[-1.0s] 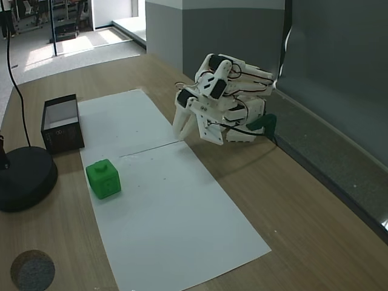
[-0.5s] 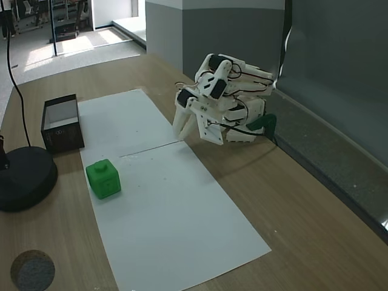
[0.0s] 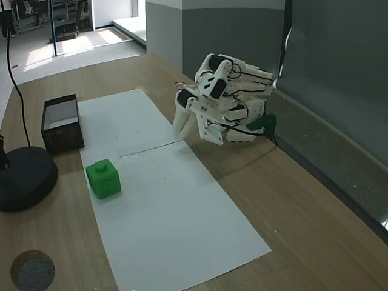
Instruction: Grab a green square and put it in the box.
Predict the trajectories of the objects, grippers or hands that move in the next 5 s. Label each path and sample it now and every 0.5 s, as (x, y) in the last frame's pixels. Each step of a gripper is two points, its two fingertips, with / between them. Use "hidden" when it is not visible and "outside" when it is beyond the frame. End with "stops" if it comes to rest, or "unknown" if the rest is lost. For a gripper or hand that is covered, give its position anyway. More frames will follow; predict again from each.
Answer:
green cube block: (104, 179) (104, 179) (104, 179) (104, 179) (104, 179) (104, 179) (104, 179) (104, 179) (104, 179) (95, 143) (81, 82)
gripper: (178, 140)/(178, 140) (181, 142)/(181, 142) (192, 149)/(192, 149) (181, 145)/(181, 145) (191, 152)/(191, 152) (165, 130)/(165, 130) (158, 111)/(144, 91) (148, 144)/(116, 149) (118, 162)/(82, 173) (116, 173)/(101, 178) (77, 102)/(64, 98)

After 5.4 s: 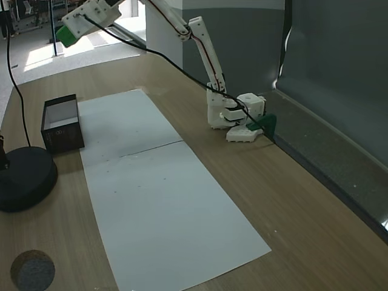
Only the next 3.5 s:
green cube block: (69, 34) (66, 76) (64, 102) (62, 107) (64, 121) stops
gripper: (74, 38)/(68, 30) (69, 88)/(61, 82) (70, 105)/(61, 100) (70, 107)/(55, 97) (71, 105)/(52, 93) (72, 90)/(71, 89) (117, 18)/(117, 18) (169, 44)/(169, 44)

